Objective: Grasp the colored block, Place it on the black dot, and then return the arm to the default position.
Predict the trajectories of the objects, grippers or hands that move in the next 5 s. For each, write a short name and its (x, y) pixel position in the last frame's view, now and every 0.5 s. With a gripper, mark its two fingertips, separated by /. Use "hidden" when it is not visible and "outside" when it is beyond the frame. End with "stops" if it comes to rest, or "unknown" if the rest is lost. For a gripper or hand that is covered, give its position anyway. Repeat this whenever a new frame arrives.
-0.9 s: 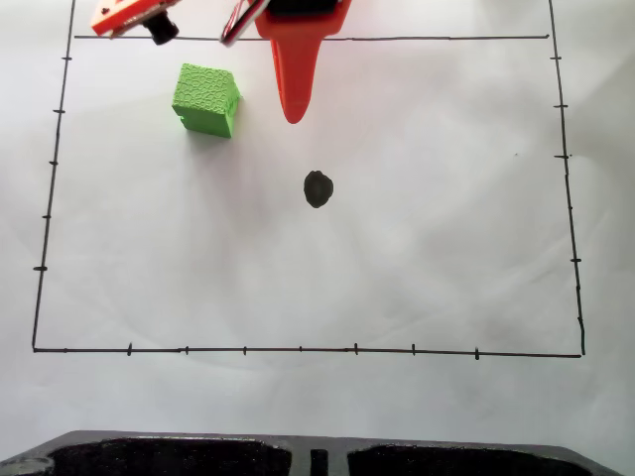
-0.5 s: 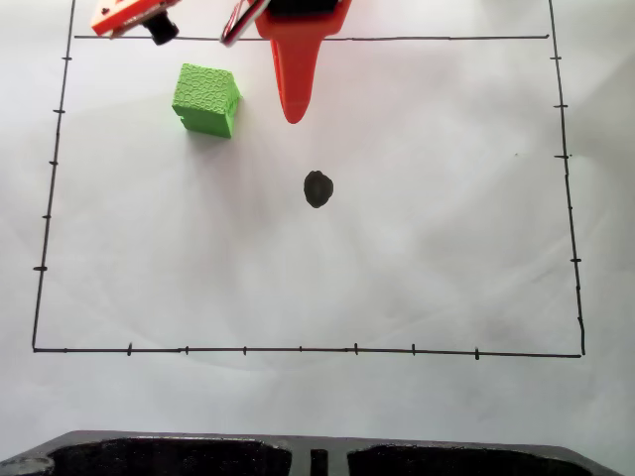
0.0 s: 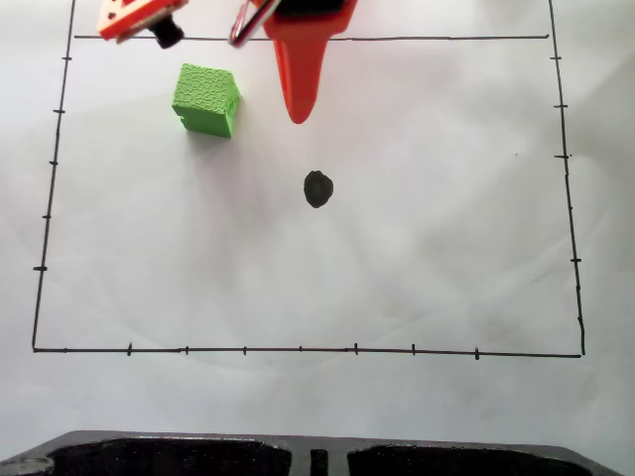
green block: (206, 100) (206, 100) (206, 100) (206, 100) (206, 100) (206, 100) (206, 100) (206, 100) (210, 119) (214, 137) (269, 165)
orange gripper: (299, 121)/(300, 112) (292, 107)/(293, 98) (248, 61)/(252, 50) (221, 64)/(229, 36) (207, 99)/(218, 44) (192, 135)/(206, 52) (201, 149)/(211, 67) (209, 140)/(214, 86) (213, 153)/(217, 100) (217, 166)/(219, 114) (277, 192)/(271, 141)

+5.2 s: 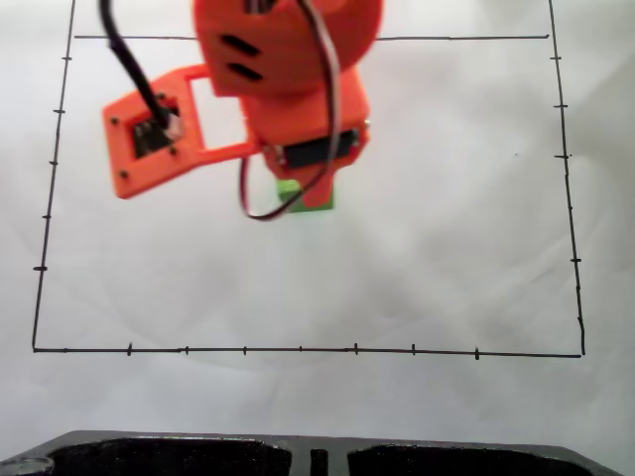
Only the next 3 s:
green block: (305, 178) (317, 181) stops
orange gripper: (316, 205)/(305, 156) (332, 207)/(316, 159) (337, 218)/(314, 152) (329, 198)/(294, 108) (297, 124)/(272, 61) (270, 73)/(272, 64) (284, 96)/(285, 88)

